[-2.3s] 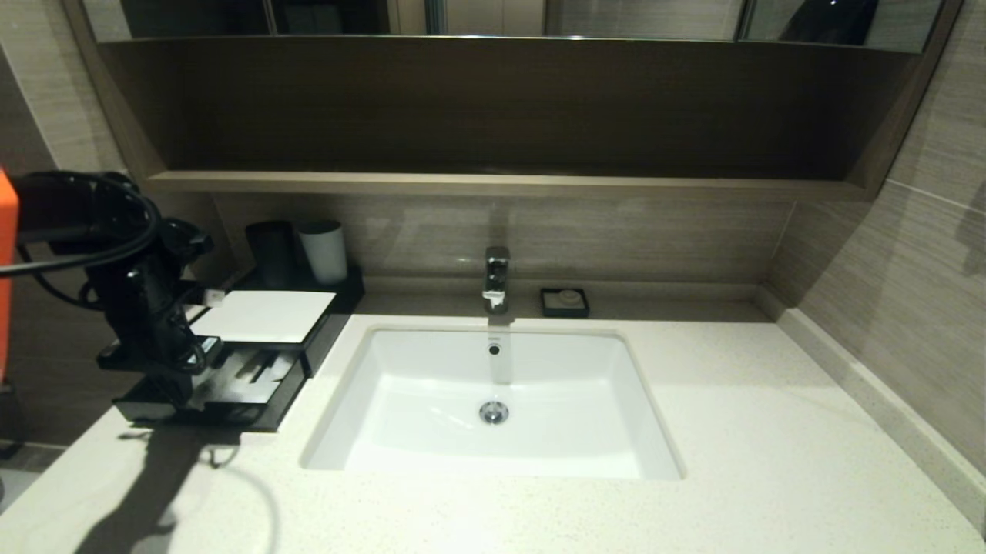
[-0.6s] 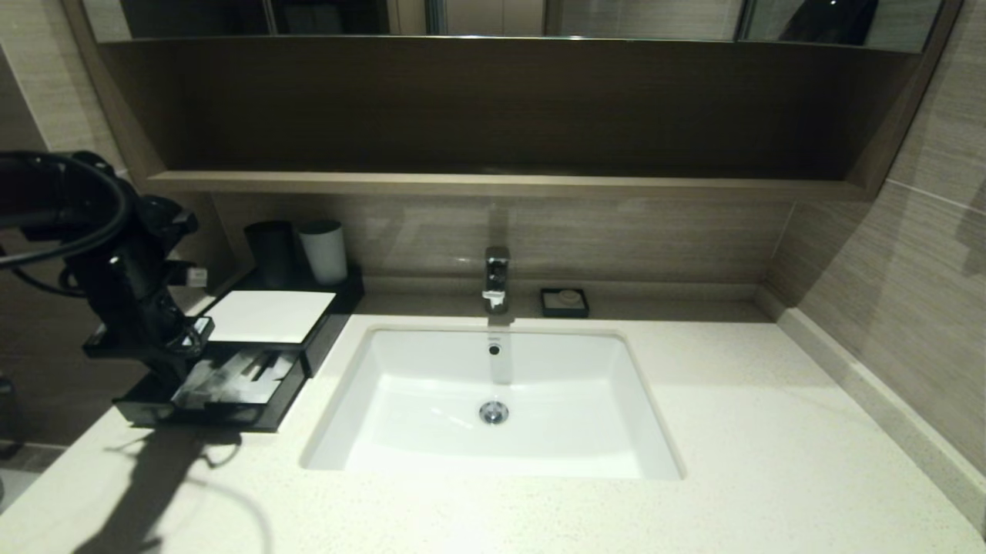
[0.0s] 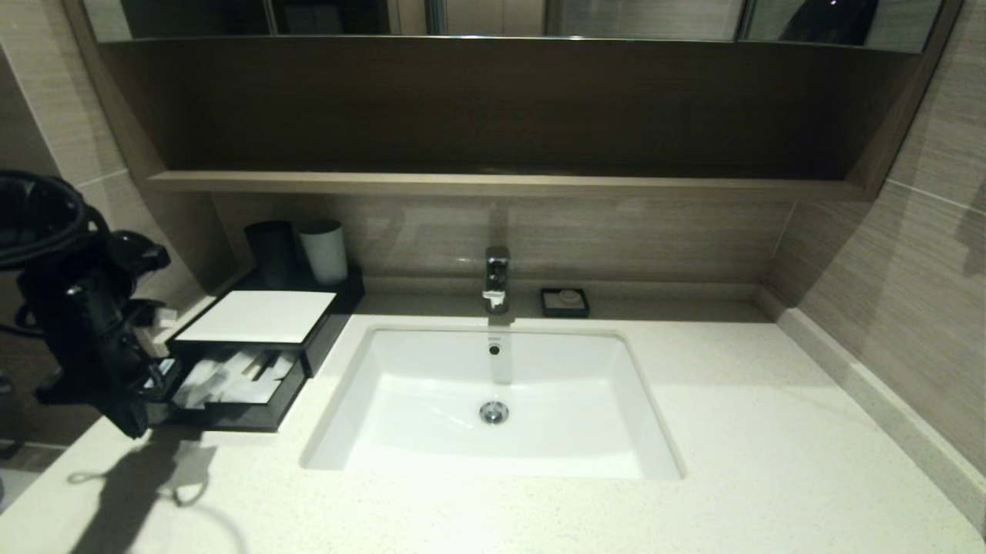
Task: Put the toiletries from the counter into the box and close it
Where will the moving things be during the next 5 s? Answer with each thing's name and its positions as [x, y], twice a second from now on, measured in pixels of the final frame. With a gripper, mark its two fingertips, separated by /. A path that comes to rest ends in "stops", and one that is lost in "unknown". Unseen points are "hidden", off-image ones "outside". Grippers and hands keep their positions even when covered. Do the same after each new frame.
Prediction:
black box drawer: [222, 380] [222, 380] [222, 380] [224, 378] [225, 376] [228, 372] [235, 364] [242, 355] [248, 348] [252, 343] [255, 339]
robot's left gripper: [136, 435]/[139, 435] [159, 437]/[162, 437] [171, 435]/[173, 435] [179, 429]/[181, 428] [184, 423]/[186, 423] [189, 413]/[191, 412] [198, 402]/[200, 402] [208, 391]/[210, 391] [215, 383]/[217, 383] [223, 377]/[224, 377] [231, 370]/[233, 370]

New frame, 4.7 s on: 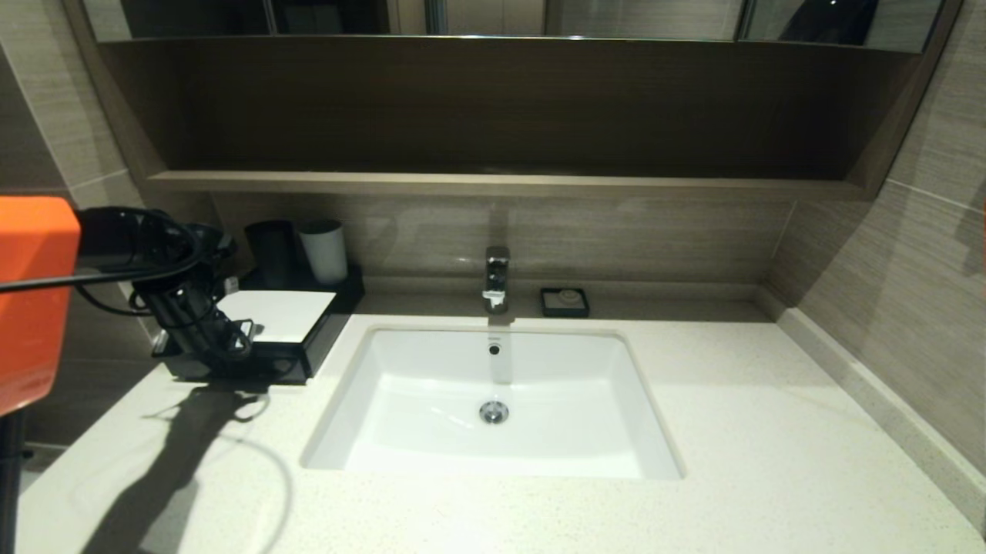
robot's left gripper: [227, 373]/[228, 373] [234, 368]/[236, 368] [236, 366]/[238, 365] [238, 360]/[240, 359] [235, 359]/[236, 359] [215, 378]/[217, 378] [190, 385]/[192, 385] [142, 413]/[145, 413] [40, 492]/[44, 492] outside outside

